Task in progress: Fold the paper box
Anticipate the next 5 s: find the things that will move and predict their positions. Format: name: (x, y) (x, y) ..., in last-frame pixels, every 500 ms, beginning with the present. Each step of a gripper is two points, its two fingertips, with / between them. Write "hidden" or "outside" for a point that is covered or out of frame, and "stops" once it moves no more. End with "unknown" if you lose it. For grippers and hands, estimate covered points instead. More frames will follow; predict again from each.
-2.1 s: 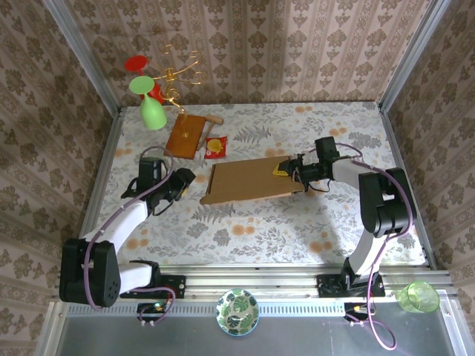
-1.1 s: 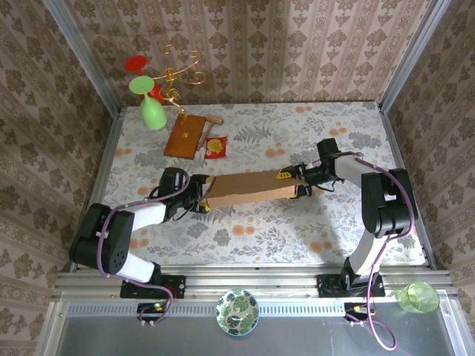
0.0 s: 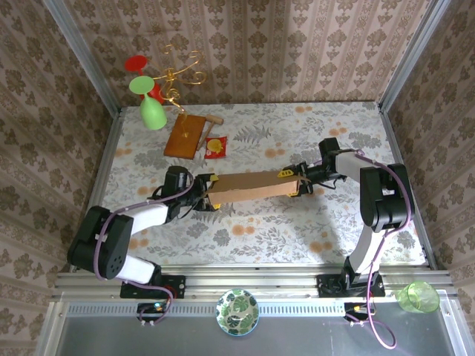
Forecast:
brown cardboard box: (253, 186) (255, 186) (244, 193) (238, 189) (235, 182) (230, 172) (228, 168) (230, 171) (232, 173) (236, 171) (240, 168)
robot's left gripper: (220, 200)/(218, 180) (223, 194)/(222, 181) (209, 206)/(207, 192) (200, 209)/(198, 195) (201, 200)/(198, 187) (199, 193)/(195, 180) (197, 187)/(193, 175) (198, 192)/(194, 179) (200, 193)/(197, 180) (197, 201)/(194, 182) (169, 174)/(178, 163)
robot's right gripper: (278, 178)/(282, 191) (279, 174)/(285, 191) (284, 168)/(294, 187) (292, 171)/(302, 184) (274, 177)/(281, 192) (264, 160)/(270, 173) (264, 153)/(272, 166) (269, 151)/(277, 171) (267, 156)/(272, 172) (272, 157)/(276, 170) (277, 152)/(280, 164)

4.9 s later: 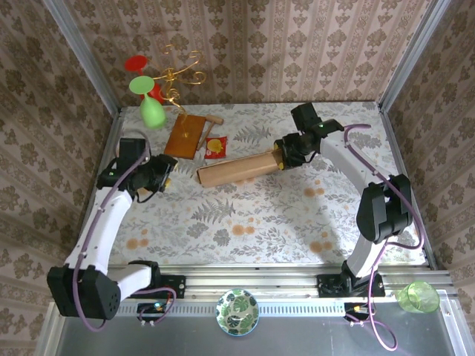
brown cardboard box: (240, 168) (240, 168) (241, 167) (242, 166) (242, 164) (247, 166) (254, 170) (259, 174) stops
robot's left gripper: (170, 179)/(175, 166) (181, 177)/(199, 175) (190, 172)/(202, 172) (199, 170)/(206, 170) (202, 168)/(203, 168) (202, 168)/(203, 168) (206, 172)/(206, 172) (203, 170)/(216, 166) (210, 173)/(224, 172) (211, 178)/(222, 178) (217, 173)/(219, 173)
robot's right gripper: (276, 152)/(280, 164) (276, 151)/(279, 163) (276, 150)/(280, 162) (277, 150)/(280, 162) (277, 149)/(280, 163) (275, 145)/(280, 163) (280, 151)/(283, 164) (297, 162)/(299, 175) (298, 169)/(300, 182) (295, 166)/(297, 178) (292, 159)/(296, 177)

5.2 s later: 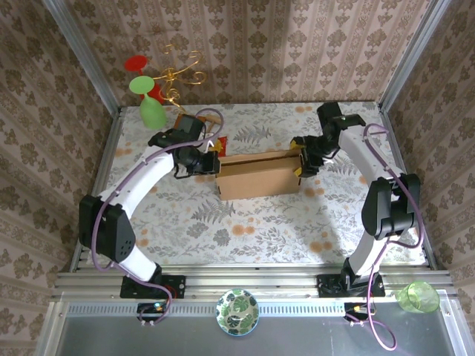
robot's left gripper: (217, 171)/(218, 171) (219, 166)/(219, 166) (218, 166)/(219, 166) (218, 165)/(219, 165) (218, 165)/(219, 165) (218, 164)/(219, 164) (218, 164)/(218, 164) (218, 164)/(219, 164) (218, 164)/(219, 164) (208, 164)/(218, 163) (203, 163)/(212, 162)
robot's right gripper: (291, 153)/(296, 172) (304, 136)/(313, 155) (308, 151)/(321, 152) (305, 154)/(315, 152) (305, 151)/(312, 150) (304, 150)/(304, 150) (304, 154)/(304, 154) (303, 155)/(304, 155) (303, 156)/(304, 156) (304, 159)/(304, 159) (301, 161)/(301, 161)

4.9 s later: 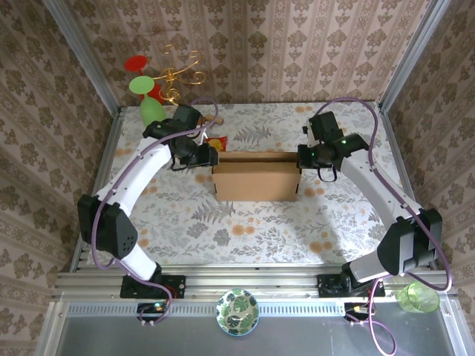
brown cardboard box: (256, 177) (256, 177) (256, 178) (257, 179) (257, 180) (257, 181) (258, 182) (258, 182) (257, 179) (259, 169) (265, 157)
robot's left gripper: (205, 164)/(215, 163) (204, 159)/(211, 159) (210, 167)/(215, 167) (212, 170)/(214, 170) (213, 170)/(214, 170) (214, 172)/(214, 172) (206, 169)/(215, 166) (240, 190)/(242, 190) (253, 186)/(255, 187) (262, 175)/(265, 175) (274, 172)/(278, 172)

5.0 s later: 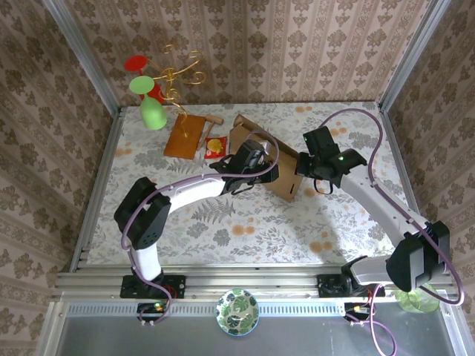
brown cardboard box: (265, 157) (267, 154) (262, 159) (255, 164) (249, 168) (244, 174) (242, 176) (242, 177) (242, 178) (242, 176) (243, 173)
robot's left gripper: (274, 172)/(277, 172) (279, 170)/(284, 169) (231, 135)/(241, 127) (201, 131)/(215, 126) (195, 133)/(208, 128) (175, 173)/(188, 156) (186, 185)/(187, 158) (205, 179)/(206, 153) (209, 180)/(208, 161) stops
robot's right gripper: (304, 167)/(304, 167) (303, 167)/(303, 167) (299, 166)/(299, 167) (294, 166)/(295, 166) (293, 169)/(293, 169) (288, 170)/(289, 170) (287, 172)/(288, 172) (287, 172)/(287, 172) (287, 172)/(287, 172) (285, 172)/(289, 172) (287, 160)/(303, 166)

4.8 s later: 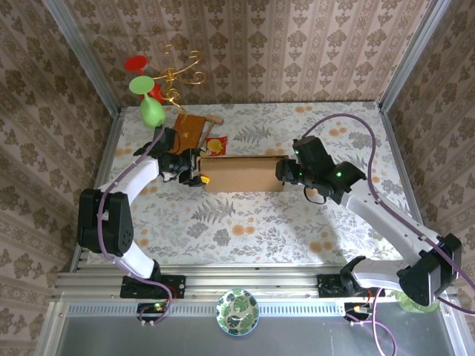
robot's left gripper: (208, 179)/(208, 161) (208, 178)/(207, 161) (208, 178)/(207, 160) (208, 177)/(207, 160) (208, 176)/(207, 159) (207, 177)/(207, 158) (190, 180)/(193, 157) (179, 156)/(188, 150) (190, 161)/(202, 164) (195, 162)/(199, 163) (199, 161)/(199, 161)
robot's right gripper: (280, 169)/(295, 170) (293, 150)/(304, 168) (283, 151)/(286, 175) (284, 134)/(286, 161) (278, 144)/(282, 168) (277, 148)/(280, 167) (277, 146)/(280, 164) stops

